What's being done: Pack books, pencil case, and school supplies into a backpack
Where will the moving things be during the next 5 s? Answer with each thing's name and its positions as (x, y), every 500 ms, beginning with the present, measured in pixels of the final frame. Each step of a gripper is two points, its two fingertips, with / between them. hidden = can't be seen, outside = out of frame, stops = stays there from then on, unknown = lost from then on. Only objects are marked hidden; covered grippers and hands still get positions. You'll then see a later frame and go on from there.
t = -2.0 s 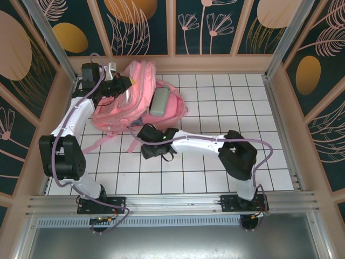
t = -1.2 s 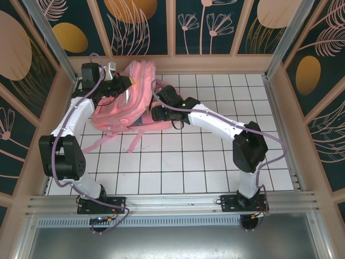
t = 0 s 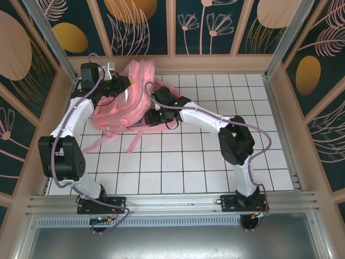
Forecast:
pink backpack: (136, 100) (135, 99) (134, 99) (134, 99) (134, 99) (135, 99) (135, 99) (136, 99) (135, 99) (138, 101) (149, 104)
grey-green pencil case: hidden (158, 94) (158, 94) (158, 95) (158, 96) (158, 96) (159, 95) (159, 95) (158, 93) (159, 95) (165, 101)
small pink box: hidden hidden hidden (153, 115) (153, 115) (153, 115) (153, 115) (153, 115) (151, 115) (148, 118) (149, 122)
left gripper: (133, 83)/(132, 81) (132, 83)/(131, 81) (132, 83)/(131, 81) (133, 83)/(132, 81) (133, 84)/(132, 82) (133, 85)/(132, 83) (133, 86)/(132, 84) (134, 86)/(133, 84) (134, 87)/(133, 85) (139, 89)/(138, 87) (151, 92)/(152, 89)
right gripper: (148, 122)/(147, 113) (147, 120)/(146, 113) (144, 122)/(143, 114) (158, 114)/(157, 105) (170, 104)/(170, 96) (175, 99)/(175, 94) (175, 96)/(175, 94) (173, 95)/(173, 92) (170, 91)/(170, 88) (172, 92)/(172, 89) (187, 100)/(187, 96)

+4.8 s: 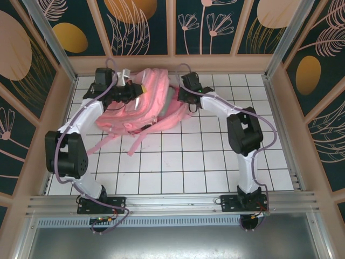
pink backpack: (143, 103) (157, 105) (171, 108) (171, 108) (171, 108) (174, 104) (175, 101) stops
left gripper: (146, 91)/(145, 89) (158, 95)/(164, 89) (169, 99)/(182, 89) (143, 108)/(154, 100) (137, 137)/(145, 129) (147, 139)/(155, 129) (153, 135)/(157, 130) (155, 129)/(157, 127) stops
right gripper: (180, 99)/(180, 96) (198, 101)/(199, 96) (216, 104)/(218, 97) (190, 117)/(192, 109) (183, 134)/(184, 126) (184, 131)/(184, 123) (180, 135)/(180, 128) (173, 138)/(173, 134) (172, 138)/(172, 135) (174, 136)/(174, 133) (175, 135)/(175, 132)

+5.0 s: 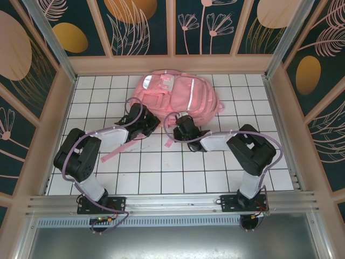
pink backpack: (176, 100) (170, 101) (164, 103) (160, 104) (160, 104) (153, 104) (141, 106) (139, 105) (139, 105) (139, 105) (135, 106)
left gripper: (155, 127)/(157, 125) (151, 128)/(155, 124) (147, 130)/(152, 123) (148, 137)/(156, 128) (162, 136)/(164, 133) (144, 135)/(146, 133) (121, 129)/(122, 127) (109, 129)/(116, 121) (124, 135)/(128, 129) (139, 141)/(140, 138) (125, 140)/(127, 138)
right gripper: (175, 135)/(175, 132) (177, 137)/(177, 135) (178, 140)/(178, 137) (178, 142)/(177, 139) (177, 142)/(177, 140) (180, 139)/(179, 137) (170, 139)/(169, 137) (151, 144)/(151, 141) (151, 144)/(151, 141) (151, 144)/(151, 141) (167, 134)/(166, 131)

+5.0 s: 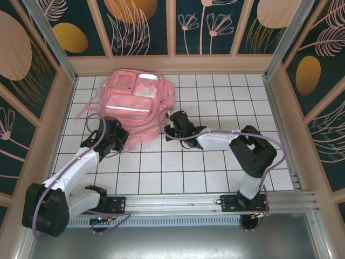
pink backpack: (135, 106) (128, 109) stops
left gripper: (125, 140)/(127, 138) (106, 138)/(107, 135) (116, 144)/(122, 134) (121, 142)/(125, 135) (124, 140)/(126, 137) stops
right gripper: (167, 134)/(166, 131) (174, 129)/(174, 126) (158, 140)/(157, 134) (154, 140)/(153, 135) (153, 138)/(153, 135) (174, 127)/(174, 124) (156, 137)/(155, 132) (152, 139)/(151, 134) (151, 138)/(150, 135) (154, 137)/(154, 134) (174, 122)/(174, 120)

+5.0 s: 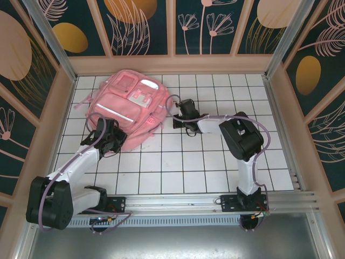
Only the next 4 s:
pink backpack: (129, 109) (129, 109) (129, 109) (129, 109) (130, 109) (134, 109) (143, 110) (146, 111) (146, 111)
left gripper: (123, 140)/(125, 138) (123, 140)/(125, 138) (123, 140)/(125, 138) (123, 140)/(125, 138) (125, 139)/(127, 137) (138, 133)/(141, 130) (162, 119)/(166, 114) (121, 117)/(137, 111) (83, 127)/(108, 118)
right gripper: (174, 122)/(174, 120) (153, 141)/(151, 135) (149, 140)/(147, 134) (150, 138)/(150, 135) (161, 129)/(160, 127) (174, 121)/(174, 118) (198, 111)/(199, 105) (216, 113)/(219, 106) (228, 115)/(247, 116)

